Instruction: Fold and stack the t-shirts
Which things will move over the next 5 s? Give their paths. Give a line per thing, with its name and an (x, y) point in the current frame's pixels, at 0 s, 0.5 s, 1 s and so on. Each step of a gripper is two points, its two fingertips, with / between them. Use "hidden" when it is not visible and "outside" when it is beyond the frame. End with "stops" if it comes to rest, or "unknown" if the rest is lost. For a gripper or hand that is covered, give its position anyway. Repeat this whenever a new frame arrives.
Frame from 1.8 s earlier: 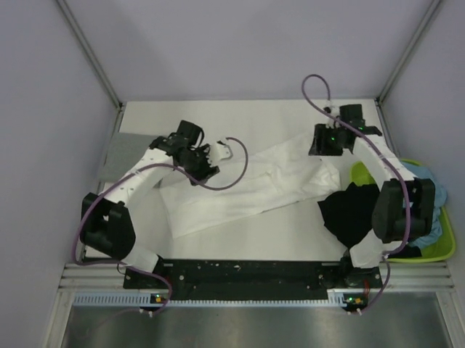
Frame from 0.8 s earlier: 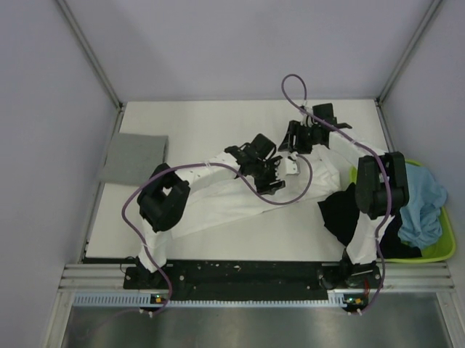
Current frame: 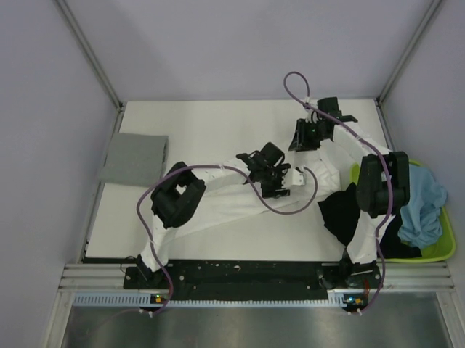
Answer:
robot's left gripper: (279, 183)/(278, 198) (281, 190)/(281, 190) (276, 173)/(276, 173) (268, 171)/(268, 171) (268, 171)/(268, 171) (269, 171)/(269, 171) (269, 171)/(269, 171) (278, 181)/(278, 181) (281, 188)/(281, 188) (273, 180)/(273, 190) (187, 183)/(194, 193)
robot's right gripper: (289, 149)/(296, 150) (299, 153)/(300, 153) (307, 159)/(307, 159) (293, 146)/(299, 147) (300, 159)/(308, 161) (298, 167)/(306, 169) (302, 171)/(303, 171) (315, 174)/(316, 174) (327, 189)/(328, 189) (318, 170)/(327, 171) (307, 147)/(316, 147)

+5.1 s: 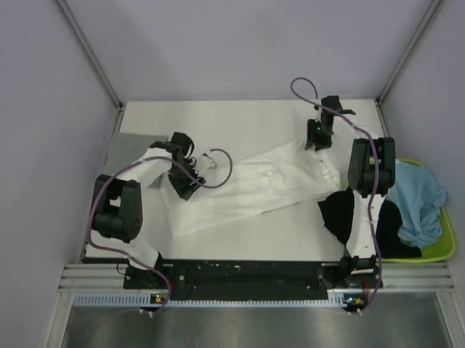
white t-shirt with daisy print: (254, 188) (253, 187) (249, 186) (249, 186) (250, 183) (256, 176) (262, 176) (262, 176) (262, 176) (263, 174) (271, 161)
robot's left gripper: (182, 188)/(189, 199) (176, 205)/(176, 205) (172, 214)/(172, 214) (171, 198)/(174, 203) (165, 195)/(167, 197) (198, 228)/(198, 233) (199, 208)/(199, 220) (209, 222)/(205, 236) (207, 229)/(202, 243) (206, 233)/(206, 233) (232, 180)/(232, 180)
robot's right gripper: (306, 148)/(315, 149) (305, 144)/(306, 144) (296, 135)/(299, 136) (310, 137)/(315, 138) (312, 179)/(313, 179) (307, 137)/(308, 137) (300, 120)/(309, 119) (252, 234)/(247, 218) (250, 256)/(242, 243) (252, 251)/(251, 250) (273, 202)/(273, 201)

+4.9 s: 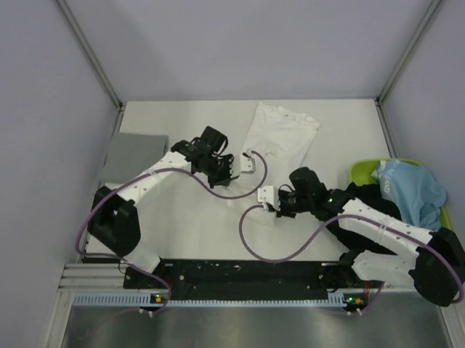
white t-shirt with daisy print: (270, 162) (273, 155) (274, 154) (274, 154) (274, 154) (274, 154) (270, 167) (266, 184) (266, 182) (265, 173) (268, 170)
robot's left gripper: (229, 186)/(229, 186) (244, 157)/(244, 157) (244, 149)/(246, 153) (238, 129)/(242, 135) (235, 176)/(234, 190) (233, 185)/(233, 188) (227, 193)/(227, 193) (219, 197)/(219, 197) (241, 155)/(241, 155) (243, 147)/(243, 147) (246, 146)/(246, 146)
robot's right gripper: (269, 209)/(269, 208) (284, 176)/(284, 175) (289, 168)/(290, 166) (300, 155)/(306, 149) (275, 210)/(276, 197) (277, 203)/(278, 199) (279, 211)/(279, 210) (282, 214)/(282, 213) (297, 176)/(297, 175) (296, 163)/(296, 163) (298, 161)/(299, 160)

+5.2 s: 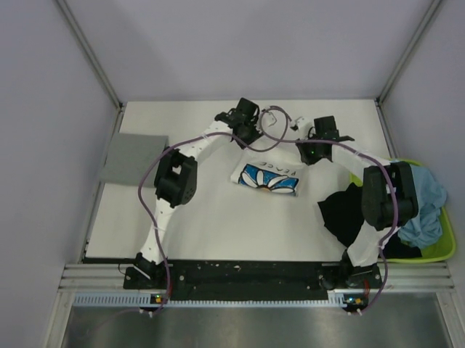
white t-shirt with daisy print: (270, 170) (271, 170) (272, 172) (274, 176) (274, 176) (272, 174) (270, 173) (270, 173) (262, 173) (231, 169) (191, 160)
robot's left gripper: (243, 138)/(247, 145) (243, 137)/(247, 143) (243, 175)/(246, 178) (235, 176)/(239, 181) (246, 175)/(250, 181) (231, 181)/(235, 186) (234, 145)/(251, 153) (240, 156)/(253, 158) (250, 163)/(250, 163) (209, 158)/(209, 158) (170, 143)/(170, 143)
robot's right gripper: (303, 160)/(306, 158) (306, 144)/(310, 143) (289, 200)/(290, 201) (303, 191)/(311, 193) (300, 178)/(312, 183) (297, 173)/(302, 175) (295, 170)/(305, 174) (297, 171)/(308, 175) (298, 160)/(320, 165) (304, 157)/(328, 159) (306, 161)/(330, 162)

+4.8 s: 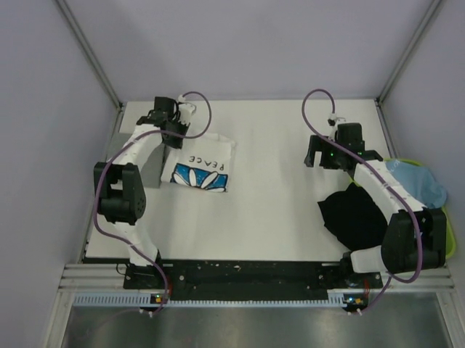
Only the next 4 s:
white t-shirt with daisy print: (201, 162) (172, 157) (152, 153) (143, 151) (141, 155) (137, 156) stops
robot's left gripper: (181, 146)/(181, 146) (153, 137)/(153, 137) (131, 135)/(131, 135) (119, 131)/(119, 131) (101, 126)/(113, 134) (113, 127)/(126, 136) (175, 144)/(192, 160) (175, 171)/(196, 180) (173, 166)/(195, 173)
robot's right gripper: (306, 161)/(330, 162) (307, 162)/(331, 162) (307, 162)/(332, 162) (308, 162)/(332, 162) (308, 162)/(332, 163) (308, 162)/(333, 163) (312, 159)/(338, 159) (316, 161)/(342, 161) (320, 169)/(346, 170)

